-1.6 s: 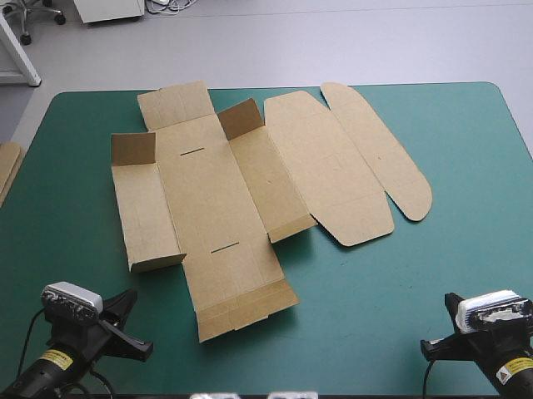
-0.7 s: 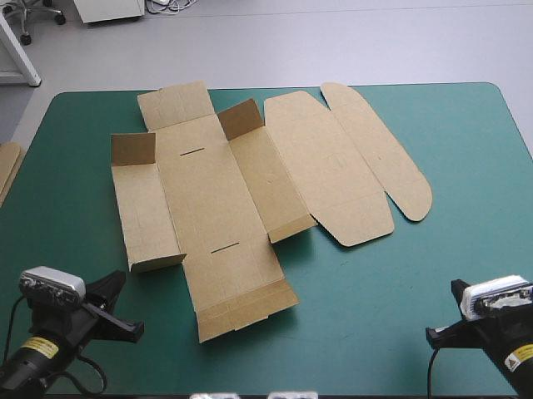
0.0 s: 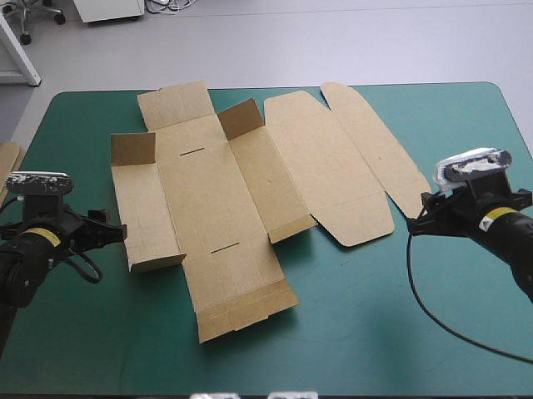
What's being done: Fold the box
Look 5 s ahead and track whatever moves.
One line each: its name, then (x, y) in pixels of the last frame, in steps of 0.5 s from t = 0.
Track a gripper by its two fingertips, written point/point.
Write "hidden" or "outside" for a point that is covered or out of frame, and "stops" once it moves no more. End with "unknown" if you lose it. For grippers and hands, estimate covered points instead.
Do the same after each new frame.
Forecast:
brown cardboard box: (261, 190) (261, 190) (261, 190) (260, 190) (259, 188) (259, 187) (255, 182) (259, 185) (269, 215) (274, 226) (276, 227)
left gripper: (103, 211)/(108, 214) (117, 222)/(118, 228) (131, 232)/(127, 243) (141, 236)/(135, 248) (144, 228)/(139, 237) (146, 220)/(143, 226) (139, 199)/(137, 203) (141, 164)/(139, 168) (162, 147)/(159, 152) (184, 135)/(181, 140) (202, 115)/(200, 120)
right gripper: (422, 197)/(426, 194) (407, 194)/(410, 190) (391, 191)/(394, 186) (381, 189)/(384, 184) (381, 189)/(383, 184) (380, 189)/(383, 184) (380, 189)/(382, 184) (382, 189)/(385, 184) (394, 189)/(397, 184) (403, 192)/(407, 187) (402, 191)/(406, 186)

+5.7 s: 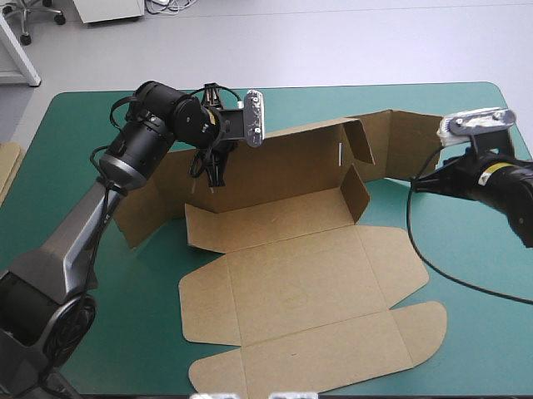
brown cardboard box: (292, 247) (293, 249) (302, 251) (312, 253) (317, 254) (317, 255) (315, 257) (312, 259) stops
left gripper: (236, 143)/(236, 149) (239, 155)/(238, 161) (252, 163)/(251, 169) (265, 171)/(264, 176) (272, 175)/(272, 180) stops
right gripper: (432, 175)/(436, 170) (458, 118)/(461, 114) (443, 107)/(445, 102) (426, 103)/(427, 96) (415, 114)/(413, 101) (415, 125)/(415, 113) (409, 146)/(412, 137) (400, 170)/(407, 167) (386, 179)/(401, 181) (379, 186)/(395, 179) (371, 192)/(390, 176)

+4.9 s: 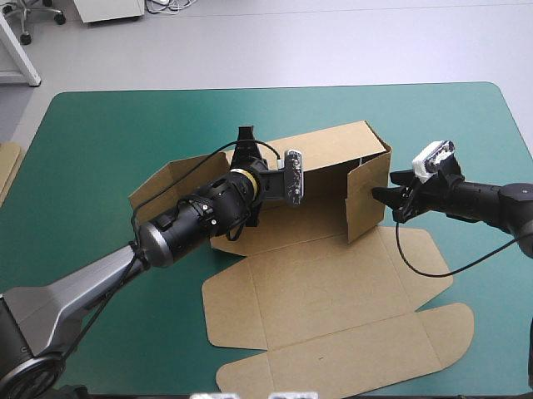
brown cardboard box: (310, 259) (311, 257) (312, 256) (314, 254) (318, 252) (321, 251) (319, 253) (316, 254) (313, 254) (310, 254) (306, 251)
left gripper: (273, 175)/(272, 180) (273, 174)/(273, 179) (274, 173)/(273, 178) (275, 171)/(275, 177) (279, 168)/(279, 174) (281, 167)/(280, 173) (288, 165)/(291, 182) (279, 159)/(289, 184) (261, 154)/(280, 181) (244, 148)/(272, 177) (161, 154)/(176, 172)
right gripper: (372, 192)/(391, 176) (367, 190)/(388, 174) (361, 187)/(386, 172) (359, 183)/(386, 171) (365, 177)/(391, 169) (369, 168)/(391, 167) (366, 166)/(384, 168) (363, 166)/(380, 168) (362, 166)/(378, 168) (361, 166)/(377, 169) (363, 161)/(376, 164)

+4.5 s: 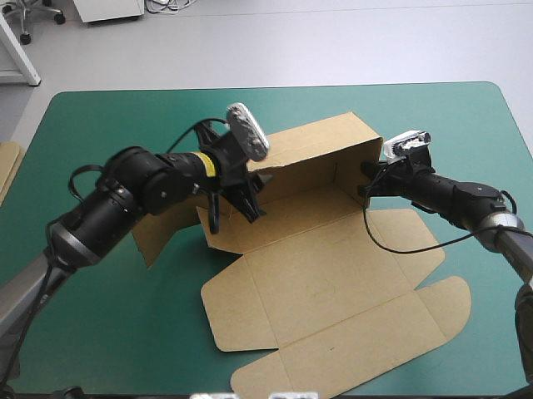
brown cardboard box: (310, 254) (306, 251) (305, 246) (318, 240) (325, 247) (322, 238) (321, 229) (321, 225) stops
left gripper: (242, 147)/(272, 177) (156, 155)/(170, 171) (85, 162)/(86, 167) (89, 165)/(90, 170) (94, 162)/(96, 167) (97, 162)/(99, 167) (99, 161)/(100, 166) (99, 160)/(101, 165) (101, 160)/(103, 165) (104, 163)/(106, 168) (107, 166)/(108, 171)
right gripper: (361, 166)/(376, 169) (363, 160)/(376, 163) (369, 153)/(379, 156) (386, 145)/(398, 147) (388, 150)/(399, 150) (380, 152)/(398, 152) (382, 148)/(401, 151) (381, 159)/(397, 168) (371, 170)/(392, 168) (375, 167)/(391, 165) (380, 163)/(390, 162)

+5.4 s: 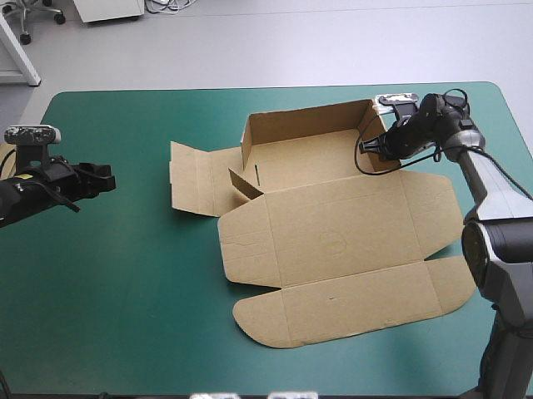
brown cardboard box: (327, 220) (327, 178) (326, 166) (325, 158) (333, 165) (344, 169) (333, 171) (322, 174) (310, 185) (297, 198) (279, 201)
left gripper: (107, 166)/(108, 171) (103, 161)/(104, 166) (131, 155)/(132, 160) (162, 146)/(163, 151) (205, 120)/(205, 125) (244, 99)/(245, 104) (248, 96)/(249, 102) (252, 93)/(253, 99) (243, 100)/(243, 107) (232, 109)/(231, 116) (214, 114)/(217, 125)
right gripper: (381, 158)/(389, 157) (392, 121)/(400, 122) (404, 108)/(413, 110) (415, 97)/(424, 101) (417, 99)/(426, 102) (417, 99)/(426, 102) (404, 103)/(413, 106) (390, 107)/(399, 109) (373, 116)/(382, 118) (355, 126)/(365, 127) (340, 136)/(349, 137)

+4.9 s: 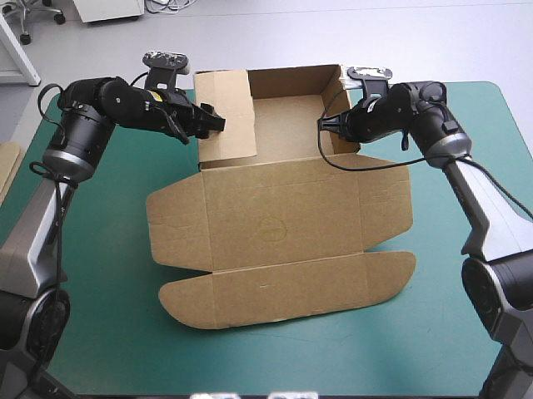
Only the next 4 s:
brown cardboard box: (279, 201) (277, 202) (279, 212) (292, 225) (289, 228) (287, 231) stops
left gripper: (214, 111)/(216, 121) (216, 126)/(221, 141) (220, 136)/(227, 146) (217, 150)/(227, 155) (216, 154)/(226, 159) (214, 159)/(225, 162) (212, 162)/(224, 164) (211, 163)/(226, 166) (206, 169)/(233, 173)
right gripper: (340, 135)/(349, 136) (340, 140)/(349, 140) (342, 151)/(351, 151) (348, 158)/(356, 157) (347, 162)/(355, 162) (345, 166)/(354, 166) (343, 169)/(352, 169) (341, 167)/(353, 167) (335, 162)/(357, 164)

